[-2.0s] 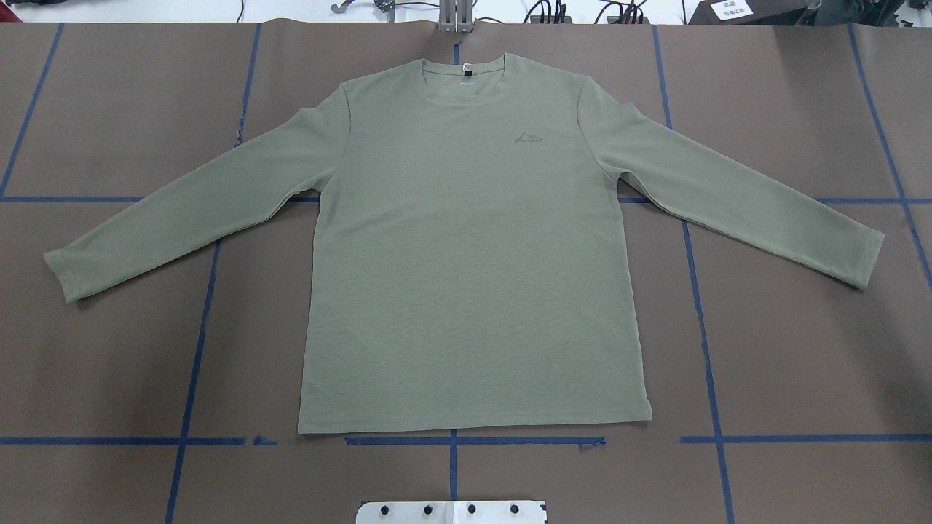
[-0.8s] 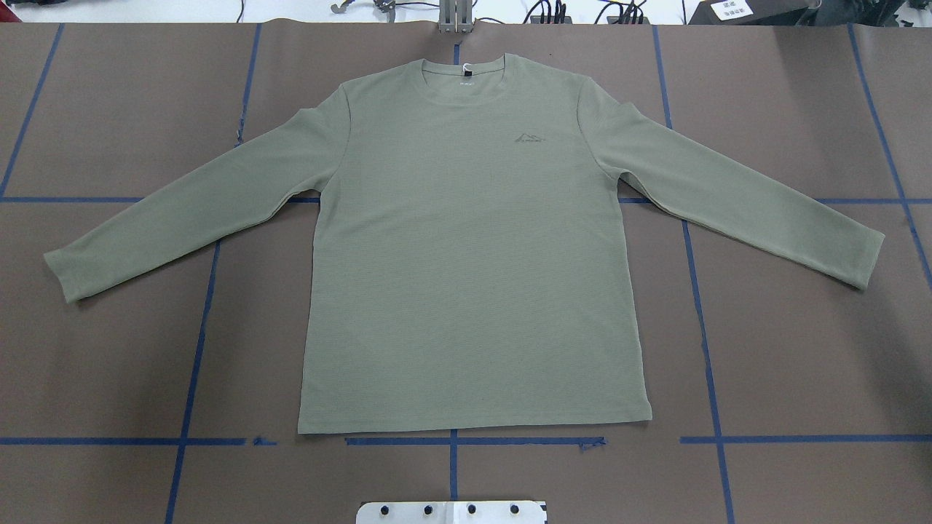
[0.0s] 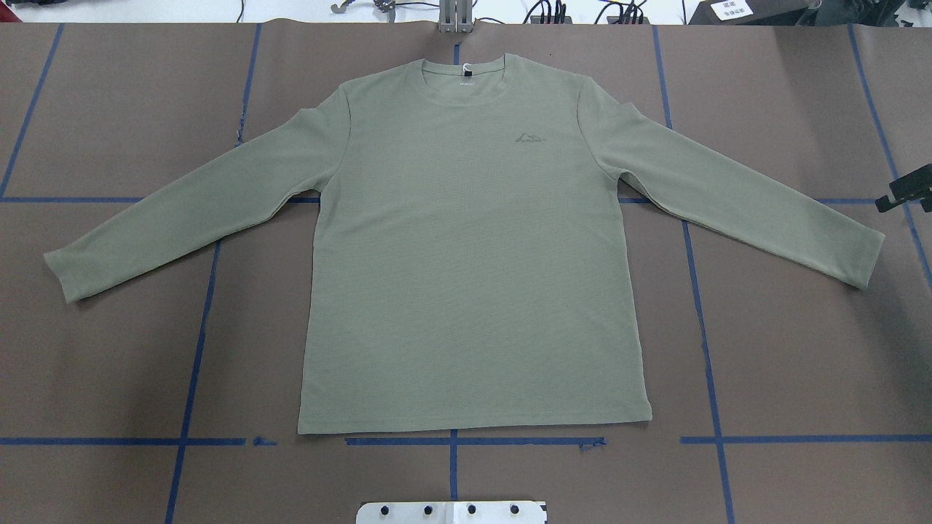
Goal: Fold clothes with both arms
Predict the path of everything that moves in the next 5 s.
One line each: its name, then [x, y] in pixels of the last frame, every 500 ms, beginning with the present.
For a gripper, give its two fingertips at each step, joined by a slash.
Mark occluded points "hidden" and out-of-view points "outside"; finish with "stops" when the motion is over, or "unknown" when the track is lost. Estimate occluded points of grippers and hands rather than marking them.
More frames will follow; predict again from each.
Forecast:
green long-sleeved shirt: [469, 240] [469, 240] [469, 240] [469, 240] [469, 240] [465, 240] [452, 240] [435, 245] stops
robot's right gripper: [877, 208]/[918, 208] [854, 216]/[897, 222] [853, 229]/[894, 235] [859, 237]/[892, 242] [869, 238]/[871, 238] [831, 205]/[832, 205] [668, 170]/[669, 171] [438, 126]/[440, 127] [310, 164]/[312, 164] [293, 160]/[306, 166] [275, 142]/[323, 167]

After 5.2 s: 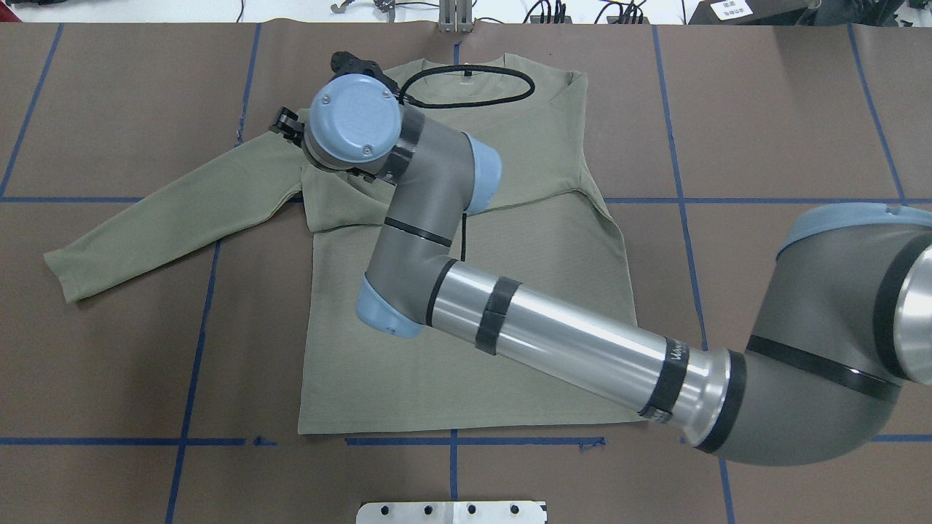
green long-sleeved shirt: [434, 246] [434, 246] [434, 246] [434, 246] [434, 246] [434, 246] [438, 246] [456, 249] [468, 253] stops
robot's left gripper: outside outside/[12, 206] [18, 237]/[49, 238] [37, 248]/[61, 249] [46, 253]/[66, 255] [60, 254]/[62, 254] [106, 221]/[106, 221] [281, 144]/[281, 144] [538, 79]/[538, 78] [596, 149]/[601, 145] [568, 168]/[612, 141]
robot's right gripper: [300, 139]/[353, 168] [411, 151]/[460, 181] [450, 155]/[498, 186] [454, 156]/[502, 187] [455, 156]/[503, 187] [454, 155]/[503, 186] [496, 152]/[543, 185] [642, 126]/[689, 155] [751, 125]/[798, 149] [759, 127]/[807, 151] [749, 128]/[796, 152]

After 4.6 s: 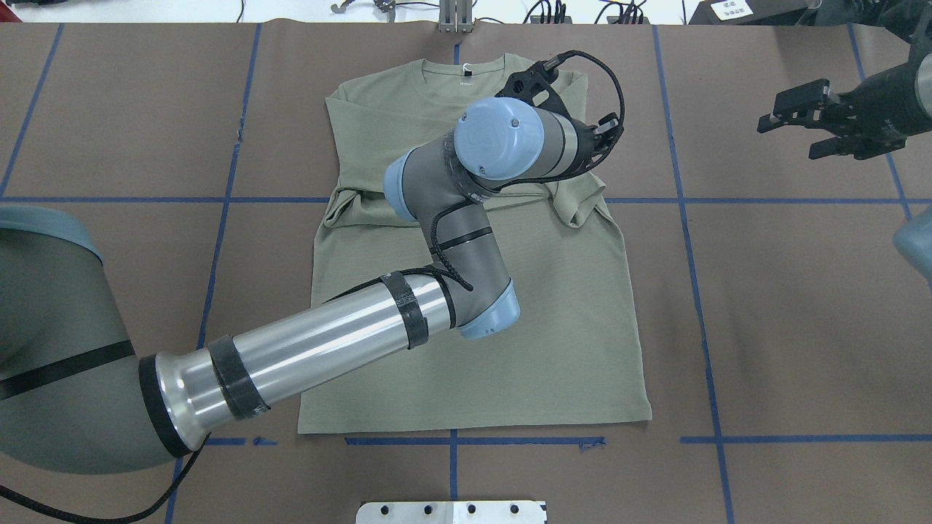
robot's left gripper: [594, 156]/[606, 148] [550, 170]/[598, 139] [449, 182]/[493, 160] [386, 194]/[429, 176] [380, 193]/[425, 177] [379, 191]/[423, 175] [376, 189]/[420, 173] [364, 196]/[408, 181] [363, 198]/[406, 182] [359, 198]/[402, 182] [341, 289]/[381, 269]
robot's right gripper: [759, 127]/[807, 151] [739, 134]/[787, 158] [644, 214]/[691, 243] [602, 307]/[648, 337] [599, 364]/[639, 391] [619, 391]/[657, 413] [627, 400]/[662, 420] [627, 406]/[658, 424] [631, 408]/[658, 423] [641, 416]/[643, 417] [635, 416]/[636, 417]

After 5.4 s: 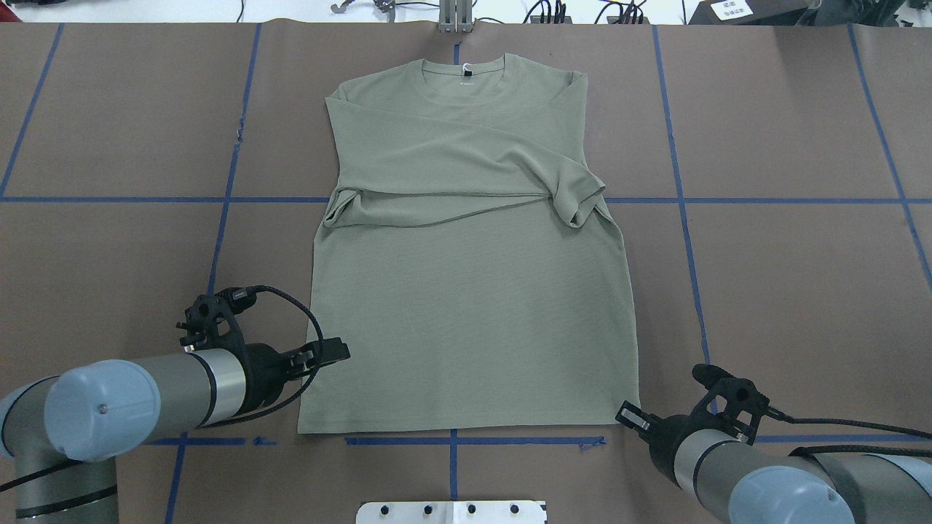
green long-sleeved shirt: [470, 253] [470, 253] [470, 253] [470, 255] [466, 261] [463, 257] [461, 244] [458, 232] [453, 210] [450, 197] [452, 194]
robot's left gripper: [304, 366]/[348, 348] [295, 420]/[342, 401] [296, 433]/[336, 416] [306, 436]/[329, 426] [315, 435]/[317, 434] [305, 490]/[306, 489] [310, 442]/[311, 441] [329, 275]/[330, 274] [305, 175]/[307, 174] [298, 140]/[299, 139] [312, 135]/[314, 134]
robot's right gripper: [632, 416]/[633, 417] [628, 415]/[630, 416] [629, 414]/[631, 414] [630, 414]/[632, 414] [629, 413]/[630, 414] [642, 451]/[643, 451] [625, 387]/[626, 388] [591, 247]/[592, 248] [599, 148]/[600, 149] [591, 110]/[592, 111] [586, 109]/[587, 110]

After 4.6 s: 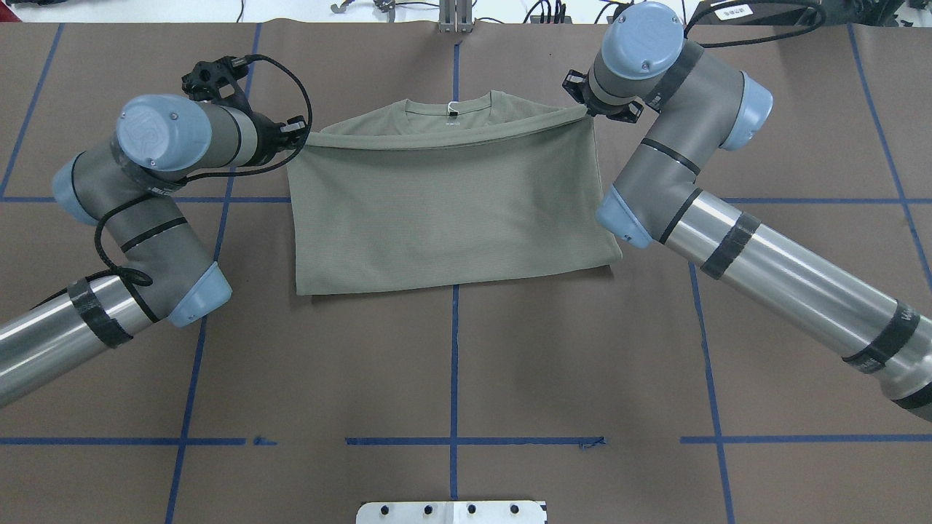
green long-sleeved shirt: [450, 195] [453, 194] [454, 194] [454, 194] [454, 194] [454, 194] [480, 234] [506, 275] [532, 323] [542, 347] [542, 348]
robot's left gripper: [303, 137]/[305, 136] [312, 136]/[313, 135] [304, 139]/[319, 133] [308, 137]/[323, 131] [308, 137]/[323, 131] [307, 137]/[323, 130] [307, 137]/[322, 130] [331, 164]/[348, 155] [348, 234]/[373, 221] [346, 315]/[371, 300] [345, 335]/[369, 320]
robot's right gripper: [590, 110]/[591, 110] [584, 109]/[587, 110] [564, 98]/[587, 110] [578, 177]/[606, 195] [593, 220]/[623, 245] [596, 236]/[620, 257] [606, 247]/[608, 248] [627, 354]/[628, 356] [645, 503]/[647, 505] [633, 496]/[653, 509] [610, 433]/[669, 480]

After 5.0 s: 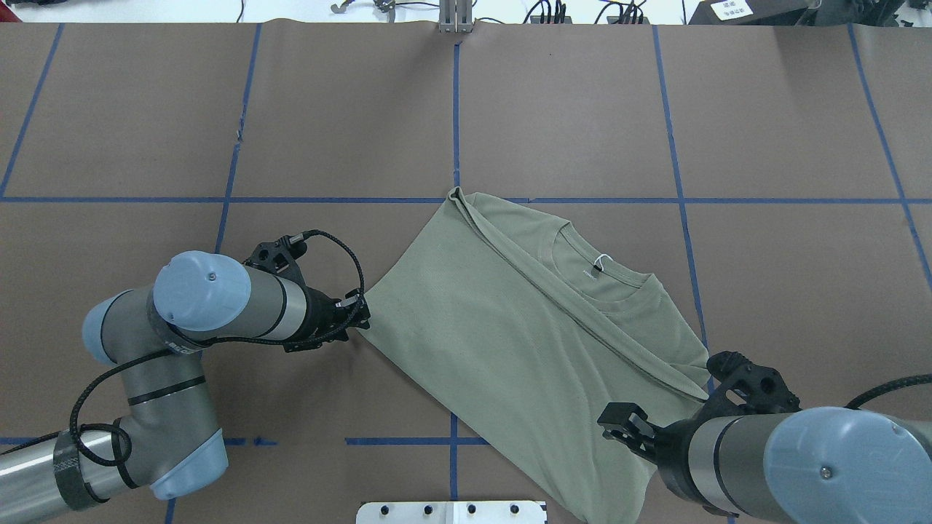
green long-sleeved shirt: [542, 348] [540, 341] [499, 305] [457, 263] [444, 237] stops
robot's left gripper: [345, 334]/[369, 321] [352, 305]/[353, 305] [322, 209]/[323, 209] [348, 117]/[348, 117] [355, 83]/[356, 82] [333, 111]/[358, 101] [314, 131]/[343, 118] [307, 138]/[335, 125] stops
robot's right gripper: [610, 433]/[669, 479] [610, 425]/[669, 472] [601, 413]/[658, 460] [584, 366]/[636, 414] [573, 344]/[623, 392] [524, 322]/[576, 358] [496, 335]/[552, 343] [506, 343]/[517, 339] [487, 349]/[503, 340] [486, 357]/[504, 347] [493, 355]/[494, 355]

